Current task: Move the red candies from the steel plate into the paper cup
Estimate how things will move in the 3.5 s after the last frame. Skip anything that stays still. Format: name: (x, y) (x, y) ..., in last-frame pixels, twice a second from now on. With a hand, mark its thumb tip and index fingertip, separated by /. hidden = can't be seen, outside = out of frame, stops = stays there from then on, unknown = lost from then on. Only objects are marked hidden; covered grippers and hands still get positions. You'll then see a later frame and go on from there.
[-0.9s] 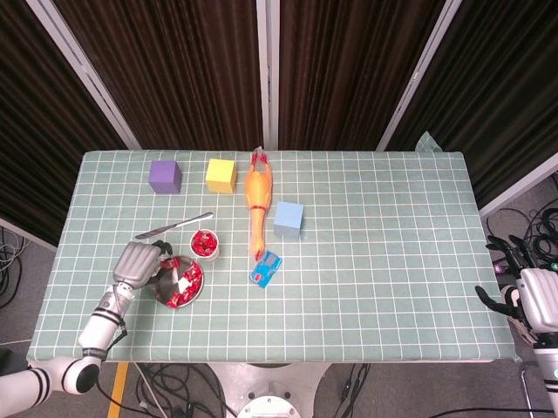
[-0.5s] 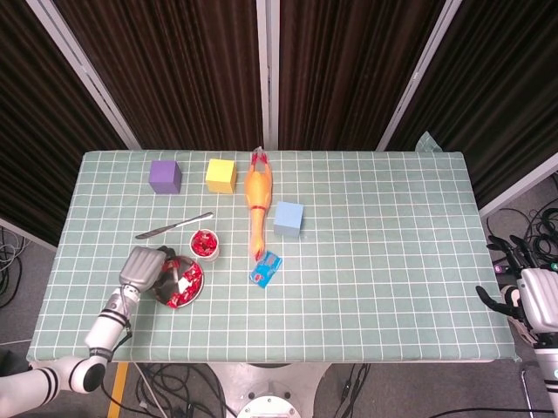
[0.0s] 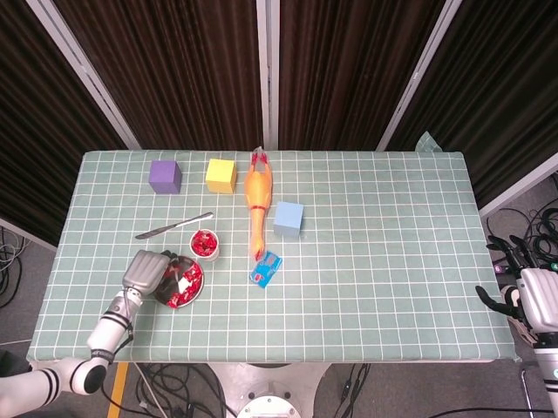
red wrapped candy: (169, 264) (170, 268) (164, 271) (177, 253) (197, 241) (206, 242) stops
left robot hand: (167, 275)/(175, 262) (170, 274)/(176, 263) (164, 276)/(169, 265) (179, 259)/(185, 247) (200, 248)/(205, 235) (200, 244)/(207, 226) (143, 242)/(149, 214) (77, 251)/(76, 219)
right robot hand: (477, 287)/(487, 246) (479, 286)/(488, 246) (479, 287)/(488, 246) (480, 287)/(489, 246) (481, 287)/(491, 247) (483, 287)/(493, 246) (484, 286)/(495, 242) (485, 286)/(496, 239)

